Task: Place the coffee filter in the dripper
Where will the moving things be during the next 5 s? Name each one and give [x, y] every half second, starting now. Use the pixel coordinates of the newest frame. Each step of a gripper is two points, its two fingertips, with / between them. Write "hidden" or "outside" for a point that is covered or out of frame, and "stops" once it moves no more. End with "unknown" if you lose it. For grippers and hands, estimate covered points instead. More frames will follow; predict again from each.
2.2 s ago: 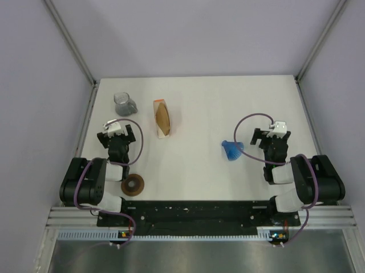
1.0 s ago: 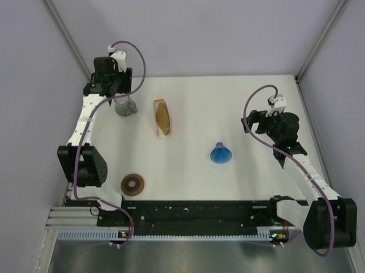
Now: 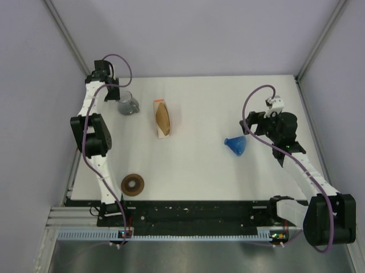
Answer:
glass carafe: [128, 104] [128, 104] [127, 104] [145, 117] [184, 147] [184, 156] stops
wooden ring holder: [132, 185] [132, 185] [132, 185] [132, 185] [132, 185] [132, 185] [132, 185] [132, 185] [133, 184] [134, 173] [148, 154]
blue cone dripper: [236, 145] [237, 139] [236, 144] [232, 149] [225, 153] [223, 154] [226, 153] [232, 149] [237, 143] [237, 141] [234, 146]
robot's left gripper: [107, 101]/[116, 101] [112, 97]/[122, 96] [119, 104]/[119, 104] [133, 90]/[133, 90] [187, 138]/[187, 138] [186, 147]/[186, 147] [184, 133]/[186, 144] [128, 163]/[133, 169] [127, 177]/[132, 182] [130, 175]/[130, 175] [147, 134]/[147, 134]
robot's right gripper: [241, 121]/[259, 119] [241, 122]/[259, 119] [241, 123]/[259, 120] [239, 123]/[256, 120] [236, 124]/[253, 120] [236, 124]/[253, 119] [236, 123]/[253, 118] [235, 123]/[252, 117] [235, 122]/[252, 116] [231, 123]/[248, 117] [178, 142]/[185, 126]

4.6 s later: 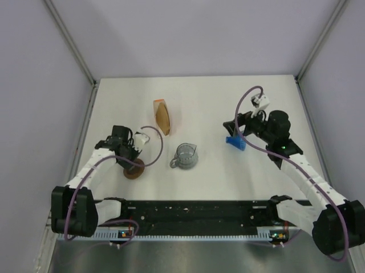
wooden ring holder: [134, 168] [153, 149] [162, 153] [164, 150] [179, 151] [185, 147] stops
blue cone dripper: [237, 142] [233, 148] [228, 152] [226, 153] [230, 152] [235, 146] [237, 141] [235, 146] [231, 151] [229, 155] [230, 157]
robot's left gripper: [131, 166]/[131, 166] [152, 137]/[152, 137] [164, 151]/[164, 151] [162, 145]/[165, 150] [147, 124]/[155, 129] [147, 127]/[155, 131] stops
robot's right gripper: [223, 123]/[239, 116] [176, 150]/[178, 130] [172, 151]/[169, 141] [172, 148]/[172, 147] [189, 148]/[189, 148] [194, 144]/[194, 144] [194, 141]/[199, 141] [216, 124]/[232, 120] [229, 141]/[246, 140] [228, 148]/[239, 147] [226, 148]/[237, 146]

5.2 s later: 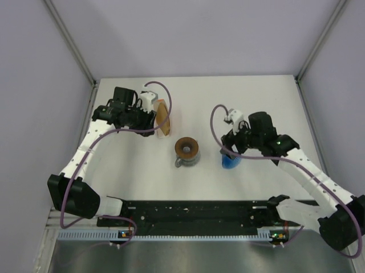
blue cone dripper: [230, 159] [230, 156] [230, 152] [223, 141] [205, 117] [189, 134] [186, 140] stops
robot's left gripper: [146, 129]/[154, 133] [146, 129]/[154, 133] [146, 128]/[154, 133] [146, 126]/[154, 130] [153, 118]/[161, 120] [173, 131]/[178, 130] [176, 136]/[178, 135] [176, 140]/[176, 140] stops
robot's right gripper: [222, 150]/[232, 139] [241, 157]/[246, 139] [229, 151]/[231, 139] [228, 134]/[229, 133] [206, 118]/[207, 118] [193, 137]/[194, 137] [191, 142]/[192, 142] [188, 143]/[192, 142] [190, 134]/[194, 133] [194, 138]/[194, 138] [194, 138]/[194, 138]

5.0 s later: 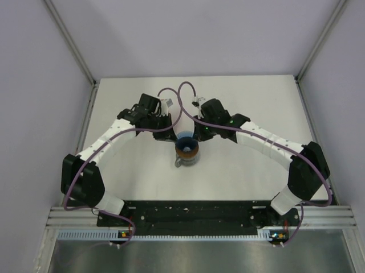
robot's left gripper: [177, 142]/[177, 142] [177, 139]/[177, 139] [172, 129]/[176, 129] [143, 109]/[150, 109] [142, 105]/[148, 106] [144, 102]/[150, 103] [146, 100]/[152, 101] [142, 101]/[150, 103] [145, 108]/[151, 110] [149, 116]/[149, 116] [147, 105]/[147, 105]
robot's right gripper: [194, 138]/[194, 138] [192, 137]/[194, 136] [187, 133]/[192, 130] [172, 110]/[181, 105] [171, 110]/[179, 107] [168, 111]/[173, 109] [167, 112]/[169, 111] [167, 113]/[167, 113] [163, 116]/[163, 116] [163, 119]/[165, 116] [160, 109]/[164, 103]

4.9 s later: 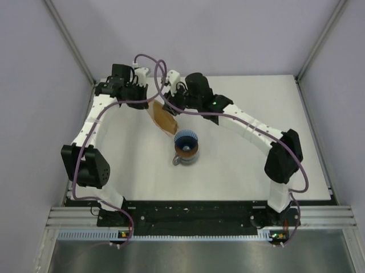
orange filter box: [163, 118] [160, 115] [161, 116] [163, 116] [163, 116] [163, 115] [160, 116] [155, 118] [151, 122] stops
brown paper coffee filter: [164, 118] [162, 115] [164, 116] [165, 116] [165, 116] [165, 115] [164, 115] [166, 113] [176, 115] [178, 124] [178, 124]
robot's left gripper: [147, 107]/[147, 107] [143, 103]/[143, 103] [145, 105]/[145, 105] [145, 105]/[145, 105] [145, 105]/[145, 105] [145, 105]/[145, 105] [143, 106]/[143, 106] [135, 105]/[135, 105] [136, 115]/[136, 115] [131, 114]/[140, 115] [138, 96]/[150, 99]
robot's right gripper: [162, 108]/[166, 103] [156, 113]/[159, 109] [164, 114]/[167, 110] [164, 119]/[165, 117] [161, 122]/[165, 118] [164, 121]/[169, 117] [165, 121]/[165, 121] [169, 112]/[169, 111] [182, 118]/[183, 118] [185, 123]/[185, 123] [182, 126]/[182, 125]

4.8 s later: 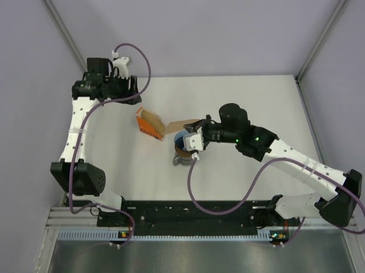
brown paper coffee filter: [181, 126] [172, 122] [167, 125] [159, 118] [158, 115] [159, 115] [157, 117] [172, 102] [180, 98] hidden [186, 104]
robot's left gripper: [130, 98]/[141, 100] [154, 107]/[163, 107] [170, 112]/[170, 112] [159, 102]/[159, 102] [158, 98]/[158, 98] [159, 99]/[159, 99] [157, 99]/[158, 99] [156, 88]/[168, 99] [163, 101]/[171, 117] [166, 101]/[166, 101] [174, 110]/[174, 110]
robot's right gripper: [184, 126]/[184, 126] [176, 124]/[176, 124] [173, 123]/[172, 121] [189, 108]/[196, 93] [179, 116]/[182, 109] [173, 115]/[175, 108] [169, 111]/[169, 111] [178, 98]/[178, 98] [184, 98]/[185, 98] [187, 96]/[187, 96] [191, 93]/[200, 85]

